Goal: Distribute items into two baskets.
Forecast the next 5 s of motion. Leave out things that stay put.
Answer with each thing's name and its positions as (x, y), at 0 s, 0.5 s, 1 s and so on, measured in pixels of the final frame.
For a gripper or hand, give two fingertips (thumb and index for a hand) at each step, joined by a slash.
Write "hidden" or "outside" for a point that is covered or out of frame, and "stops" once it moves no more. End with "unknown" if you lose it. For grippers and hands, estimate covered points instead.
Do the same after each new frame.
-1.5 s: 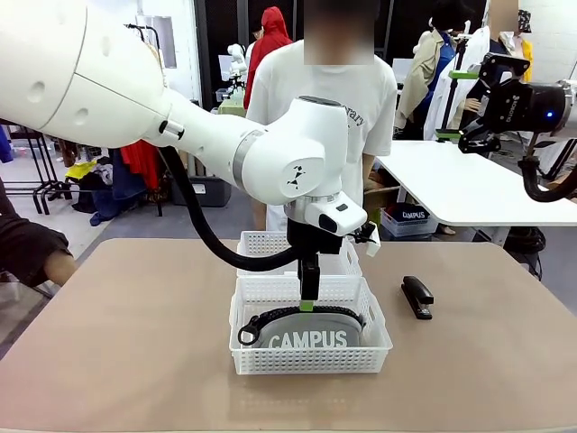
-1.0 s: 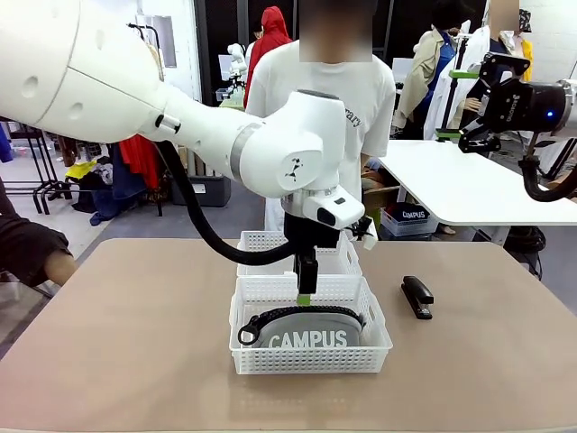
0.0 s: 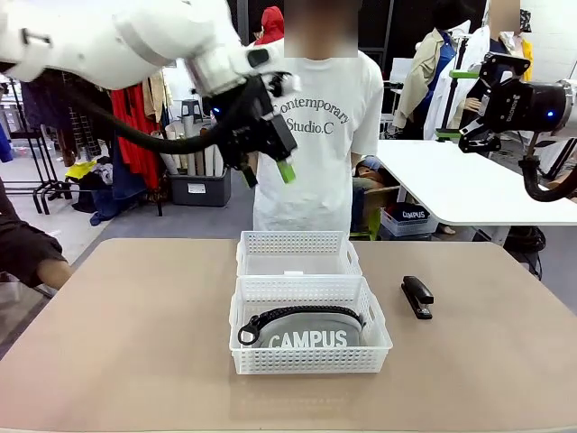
hand on the right: outside outside outside outside outside outside outside outside (378, 238)/(386, 244) (383, 231)/(396, 245) (389, 224)/(405, 246)
robot's left gripper: (289, 180)/(255, 185) (263, 167)/(228, 177) (263, 161)/(227, 175) (228, 116)/(202, 160) (193, 65)/(184, 119) (180, 57)/(180, 113) (174, 56)/(174, 111) stops

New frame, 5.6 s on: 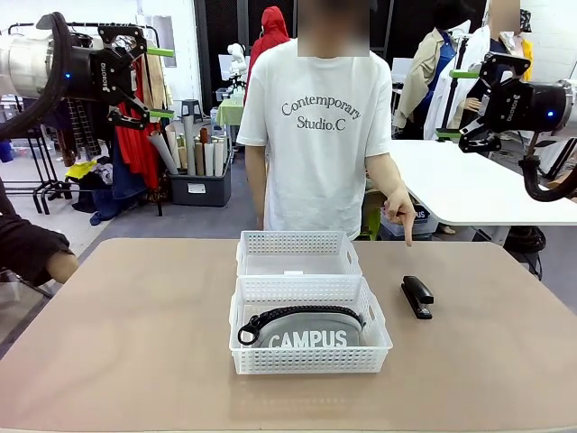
hand on the right: (391, 218)/(409, 245) (389, 216)/(408, 243) (387, 215)/(405, 242) (387, 215)/(406, 242) (381, 213)/(398, 240) stops
robot's right gripper: (437, 131)/(450, 77) (437, 131)/(450, 77) (437, 132)/(449, 78) (432, 142)/(422, 96) (444, 183)/(411, 157) (451, 198)/(412, 181) (452, 197)/(414, 180) (449, 206)/(410, 198) (422, 216)/(385, 214) (409, 237)/(372, 232) (405, 257)/(368, 251)

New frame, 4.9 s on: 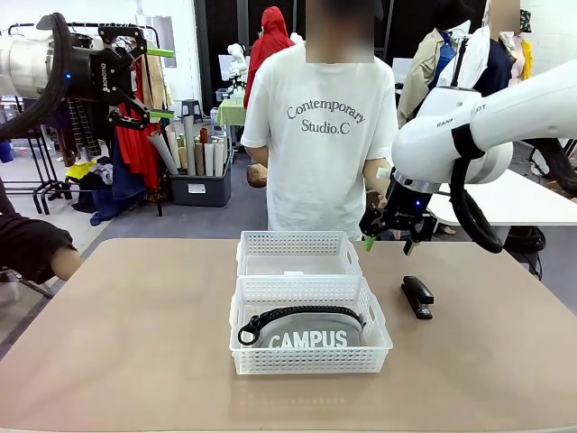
black stapler: (417, 297) (417, 297) (417, 297) (417, 297) (417, 297) (417, 297) (417, 297) (417, 297) (418, 297) (418, 297) (435, 279)
hand on the right: (382, 213)/(398, 240) (382, 213)/(398, 240) (382, 214)/(398, 240) (381, 214)/(397, 240) (381, 214)/(398, 240) (382, 214)/(399, 240) (382, 214)/(398, 241) (381, 213)/(397, 240) (380, 211)/(397, 233) (380, 208)/(397, 226) (364, 236)/(371, 244)
robot's right gripper: (405, 252)/(368, 247) (411, 279)/(374, 275) (412, 282)/(375, 278) (412, 283)/(375, 279) (424, 273)/(387, 271) (427, 281)/(391, 281) (425, 288)/(390, 289) (427, 293)/(393, 294) (424, 296)/(406, 297) (422, 295)/(410, 296) (439, 276)/(427, 276)

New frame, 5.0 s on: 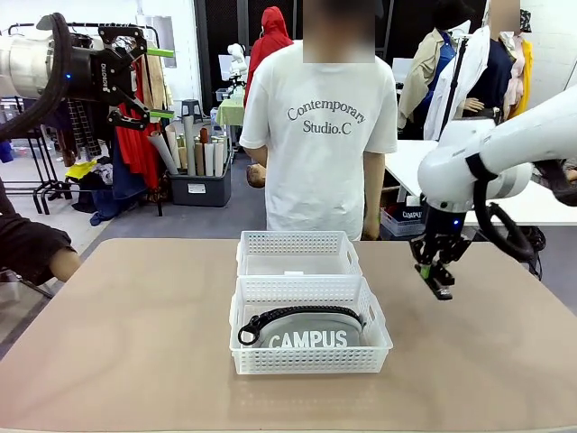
black stapler: (435, 279) (476, 236) (476, 215) (478, 213) (479, 214) (474, 204) (465, 188) (443, 155) (420, 142) (416, 141) (416, 142)
hand on the right: (364, 236)/(371, 244) outside outside outside outside outside outside outside outside outside (383, 207)/(391, 216)
robot's right gripper: (439, 276)/(427, 276) (479, 231)/(465, 231) (478, 207)/(465, 206) (481, 209)/(467, 209) (481, 209)/(468, 209) (480, 209)/(466, 209) (470, 186)/(457, 185) (448, 149)/(437, 151) (413, 136)/(405, 141) stops

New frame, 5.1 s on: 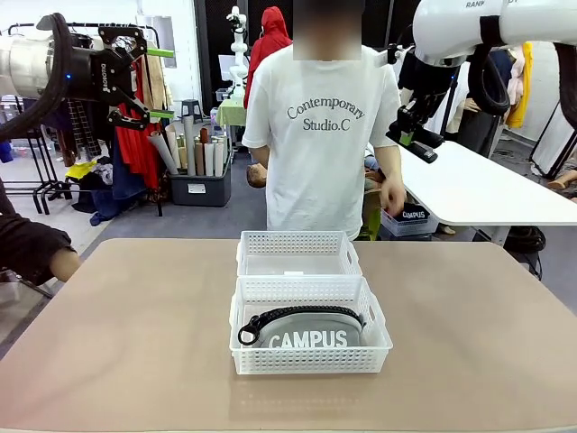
black stapler: (416, 142) (416, 142) (414, 141) (413, 141) (371, 126) (330, 134) (303, 160) (298, 180) (294, 199) (291, 221) (288, 242)
hand on the right: (383, 207)/(391, 216) (312, 200)/(316, 230) (311, 197)/(314, 229) (309, 194)/(312, 227) (308, 192)/(310, 225) (308, 188)/(312, 220) (309, 189)/(312, 221) stops
robot's right gripper: (413, 137)/(405, 142) (413, 137)/(405, 142) (413, 137)/(405, 142) (410, 136)/(402, 141) (367, 121)/(362, 128) (322, 130)/(320, 138) (298, 162)/(298, 169) (289, 193)/(290, 199) (290, 198)/(290, 205) (290, 211)/(290, 217) (283, 243)/(284, 249)

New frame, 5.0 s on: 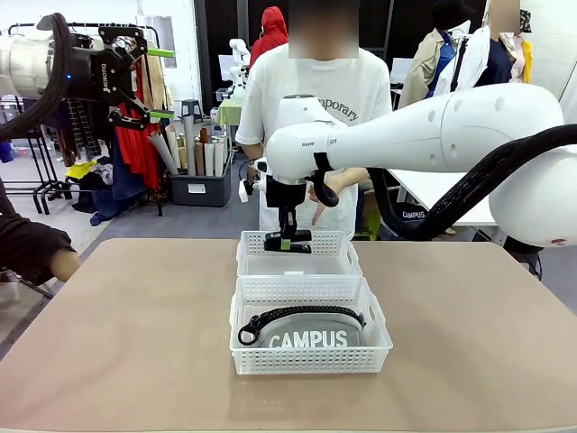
black stapler: (288, 242) (289, 253) (290, 263) stops
hand on the right: (310, 192)/(313, 225) (313, 193)/(316, 223) (319, 198)/(324, 219) outside outside outside outside outside outside outside outside
robot's right gripper: (283, 243)/(284, 249) (285, 254)/(286, 260) (286, 264)/(287, 270) (288, 262)/(290, 271) (289, 250)/(290, 268) (290, 232)/(288, 248) (290, 231)/(289, 248) (294, 226)/(291, 240) (327, 197)/(323, 207) (379, 189)/(375, 182) (419, 196)/(412, 188)

